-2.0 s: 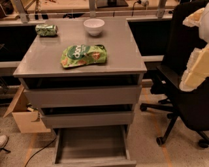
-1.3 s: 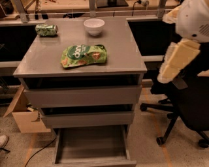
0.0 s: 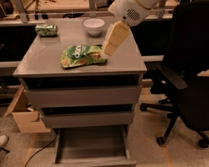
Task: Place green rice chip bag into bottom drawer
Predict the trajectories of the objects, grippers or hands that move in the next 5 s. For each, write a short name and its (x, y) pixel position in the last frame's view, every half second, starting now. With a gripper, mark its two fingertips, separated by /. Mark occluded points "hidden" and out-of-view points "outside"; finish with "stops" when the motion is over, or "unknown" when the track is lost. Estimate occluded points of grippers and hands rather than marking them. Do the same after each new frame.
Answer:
green rice chip bag: (84, 56) (84, 56) (84, 56) (84, 56) (84, 56) (84, 56) (84, 55) (86, 58) (88, 60) (89, 65) (88, 75)
robot gripper with tan fingers: (104, 57)/(109, 9) (97, 61)/(101, 15) (86, 63)/(90, 22) (83, 65)/(86, 29) (84, 67)/(86, 35) (85, 66)/(86, 42) (86, 64)/(86, 55) (88, 65)/(88, 57) (90, 66)/(89, 59) (91, 70)/(90, 63) (89, 80)/(88, 73)

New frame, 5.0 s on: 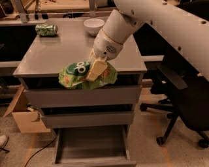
green rice chip bag: (88, 75) (90, 97) (95, 116) (98, 129) (99, 141) (99, 142) (96, 144) (92, 147) (89, 148) (87, 148) (85, 146)
robot gripper with tan fingers: (89, 80)/(88, 73) (92, 100)/(91, 94) (97, 120)/(95, 114) (99, 133)/(98, 126) (99, 144)/(98, 137) (99, 145)/(98, 138) (96, 148)/(96, 141) (92, 150)/(92, 143) (89, 151)/(89, 144) (87, 151)/(87, 145) (84, 149)/(85, 143)

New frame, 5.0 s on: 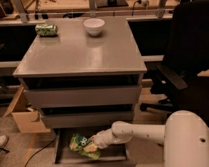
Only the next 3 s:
green rice chip bag: (85, 146) (83, 145) (82, 144) (81, 145) (80, 145) (79, 148) (77, 150)
robot gripper with tan fingers: (84, 149)/(85, 143) (83, 148)/(83, 142) (81, 148)/(82, 142) (80, 148)/(81, 142) (80, 148)/(81, 142) (79, 152)/(84, 138) (81, 159)/(90, 133)

